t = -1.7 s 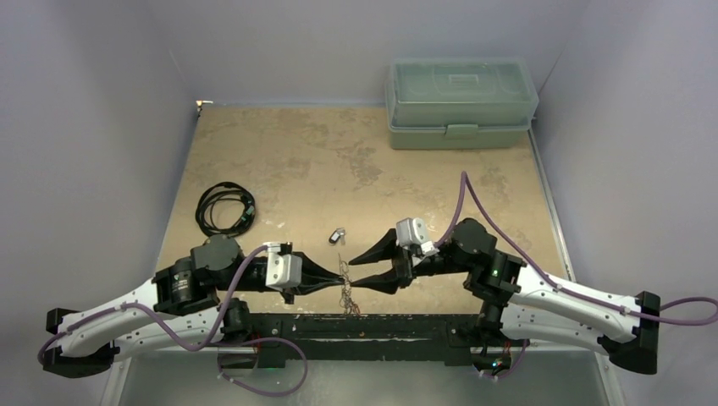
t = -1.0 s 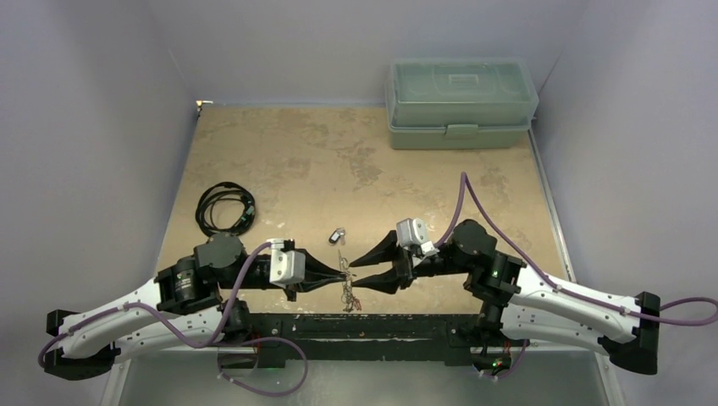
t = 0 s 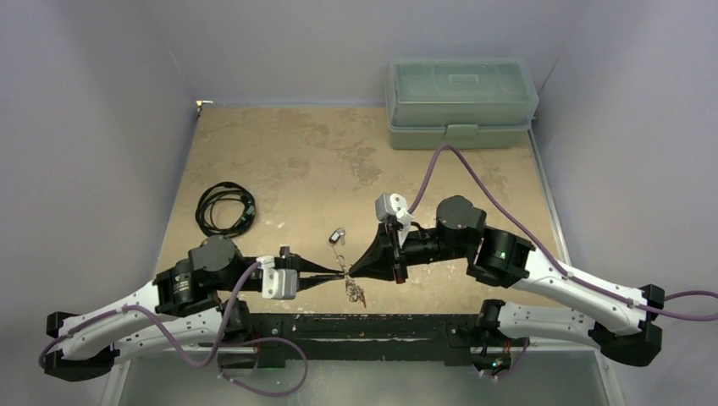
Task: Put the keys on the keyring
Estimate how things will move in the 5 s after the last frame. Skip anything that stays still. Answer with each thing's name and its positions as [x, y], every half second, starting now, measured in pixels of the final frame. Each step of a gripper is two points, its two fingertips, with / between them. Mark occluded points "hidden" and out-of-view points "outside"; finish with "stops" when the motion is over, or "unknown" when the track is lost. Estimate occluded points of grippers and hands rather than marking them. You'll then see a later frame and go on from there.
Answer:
metal keyring holder with rings and red tag: [351, 279] [347, 281] [344, 282] [340, 284] [341, 283] [343, 280] [344, 280] [348, 274] [339, 278] [347, 261] [357, 242]
robot's left gripper: [345, 272]/[345, 274] [337, 272]/[337, 274] [334, 276]/[334, 278] [334, 278]/[334, 280] [335, 275]/[335, 277] [336, 273]/[336, 275] [336, 275]/[336, 277] [336, 273]/[336, 275] [335, 262]/[337, 280] [330, 261]/[332, 275] [330, 259]/[332, 272]
robot's right gripper: [349, 273]/[349, 273] [344, 271]/[344, 266] [343, 258]/[351, 232] [361, 278]/[360, 253] [348, 284]/[346, 266] [341, 285]/[339, 269] [337, 277]/[337, 270] [334, 273]/[334, 272] [339, 266]/[339, 266] [342, 264]/[342, 264] [356, 237]/[356, 237]

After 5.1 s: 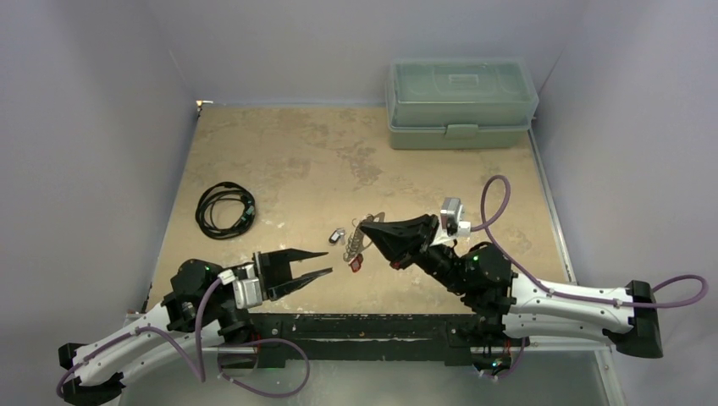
metal keyring holder with rings and red tag: [360, 237] [360, 239] [360, 241] [355, 272] [350, 279] [348, 282] [350, 280] [347, 285] [342, 284] [323, 267] [306, 251]
robot's left gripper: [329, 254]/[331, 268] [326, 238]/[330, 249] [326, 242]/[329, 250] [339, 258]/[340, 269] [343, 270]/[343, 277] [347, 274]/[347, 278] [349, 276]/[349, 279] [346, 276]/[346, 278] [342, 274]/[342, 276] [320, 249]/[321, 251] [302, 237]/[303, 238]
robot's right gripper: [362, 224]/[362, 224] [363, 203]/[363, 203] [362, 212]/[362, 212] [357, 254]/[357, 254] [353, 272]/[353, 272] [349, 273]/[349, 273] [348, 276]/[348, 276] [350, 281]/[351, 266] [368, 242]/[389, 208] [347, 216]/[373, 201] [327, 232]/[346, 222]

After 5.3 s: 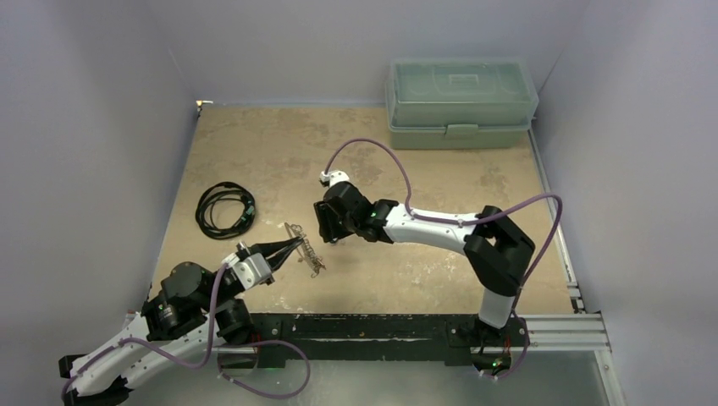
robot's right gripper: [321, 232]/[338, 225] [326, 240]/[349, 231] [334, 235]/[334, 235] [345, 219]/[345, 219] [344, 236]/[358, 228] [332, 227]/[347, 223] [331, 226]/[340, 224] [325, 235]/[335, 229] [312, 247]/[324, 240] [353, 237]/[366, 232] [354, 223]/[365, 220]

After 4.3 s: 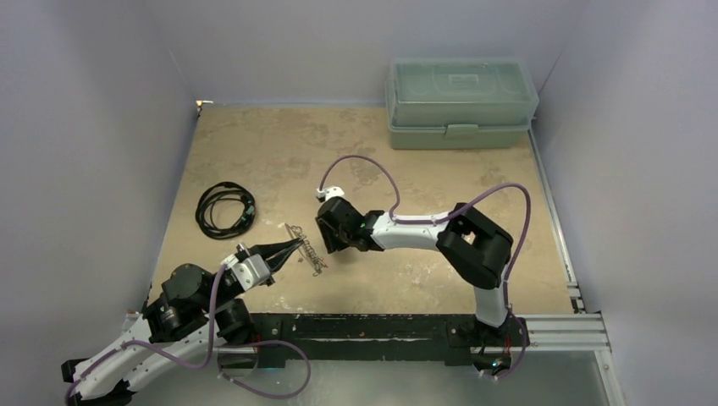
robot's right gripper: [328, 243]/[340, 237] [368, 229]/[380, 225] [341, 223]/[351, 221] [337, 226]/[345, 225] [339, 222]/[348, 221] [345, 220]/[352, 219] [348, 221]/[348, 221] [349, 210]/[349, 210] [345, 226]/[358, 212] [340, 227]/[345, 211] [344, 228]/[345, 219]

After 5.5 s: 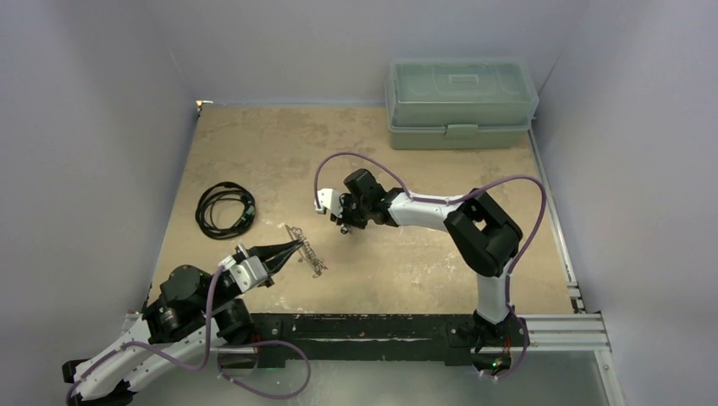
metal keyring holder with rings and red tag: [306, 250] [306, 250] [306, 250] [306, 250] [311, 254] [322, 260] [332, 268] [337, 274] [340, 279] stops
key with black tag: [344, 229] [343, 224] [346, 229] [350, 234] [356, 223] [361, 225] [358, 241] [353, 254] [349, 265] [345, 270] [341, 268]
robot's left gripper: [302, 240]/[303, 241] [302, 240]/[303, 241] [302, 240]/[303, 241] [302, 240]/[303, 241] [305, 242]/[306, 244] [318, 249]/[319, 250] [330, 259]/[330, 261] [336, 267]/[337, 269] stops
robot's right gripper: [345, 222]/[345, 218] [341, 218]/[341, 218] [343, 225]/[343, 225] [343, 227]/[343, 227] [353, 210]/[353, 210] [361, 214]/[361, 214] [358, 233]/[358, 233] [353, 244]/[353, 244] [347, 257]/[347, 257] [341, 265]/[341, 265] [339, 267]/[339, 267]

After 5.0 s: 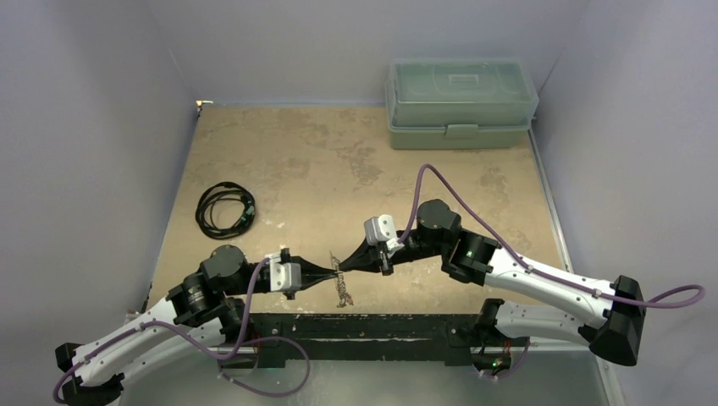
metal keyring holder with rings and red tag: [340, 280] [340, 280] [340, 280] [340, 279] [339, 278] [338, 276] [336, 272] [333, 270] [331, 269] stops
robot's left gripper: [338, 272]/[338, 274] [338, 272]/[338, 274] [338, 272]/[338, 274] [338, 271]/[338, 273] [337, 269]/[337, 271] [335, 267]/[335, 269] [332, 262]/[333, 264] [330, 261]/[330, 263] [327, 257]/[328, 259] stops
robot's right gripper: [339, 267]/[339, 267] [339, 269]/[339, 269] [339, 271]/[339, 271] [340, 272]/[340, 272] [341, 271]/[341, 271] [341, 270]/[341, 270] [343, 279]/[340, 262] [342, 266]/[341, 248] [335, 263]/[334, 250] [330, 262]/[330, 252] [328, 259]/[328, 251]

